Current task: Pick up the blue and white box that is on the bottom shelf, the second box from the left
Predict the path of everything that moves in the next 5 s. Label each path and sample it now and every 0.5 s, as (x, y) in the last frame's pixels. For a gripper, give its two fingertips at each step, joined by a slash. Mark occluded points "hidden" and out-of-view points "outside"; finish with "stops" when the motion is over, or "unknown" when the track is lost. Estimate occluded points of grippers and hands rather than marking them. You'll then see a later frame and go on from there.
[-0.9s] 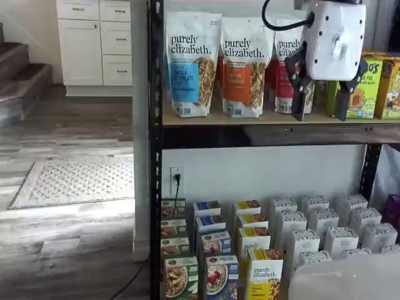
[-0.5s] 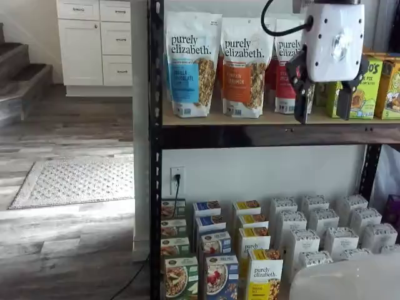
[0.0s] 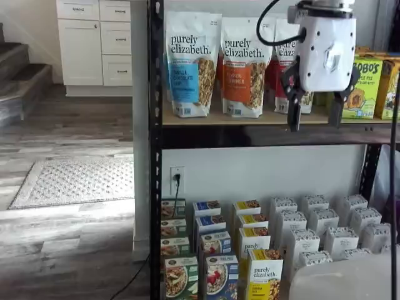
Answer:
robot gripper: (294, 130)/(336, 126) (287, 148)/(327, 143) (278, 173)/(317, 169) (267, 197)/(304, 193) (257, 218)/(292, 215) (249, 232)/(284, 229) (246, 238)/(281, 235) (244, 242)/(278, 238) (240, 248)/(273, 245) (236, 257)/(268, 254) (236, 263)/(266, 260)

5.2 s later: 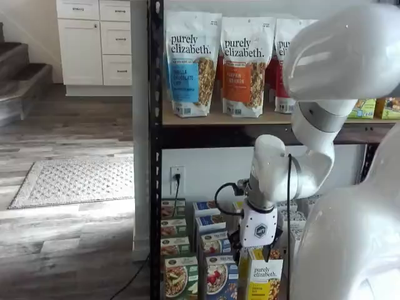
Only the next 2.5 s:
robot gripper: (237, 265)/(266, 261) (232, 265)/(261, 261) (227, 265)/(255, 261) (222, 265)/(249, 262) (220, 265)/(246, 262) (218, 264)/(244, 261)

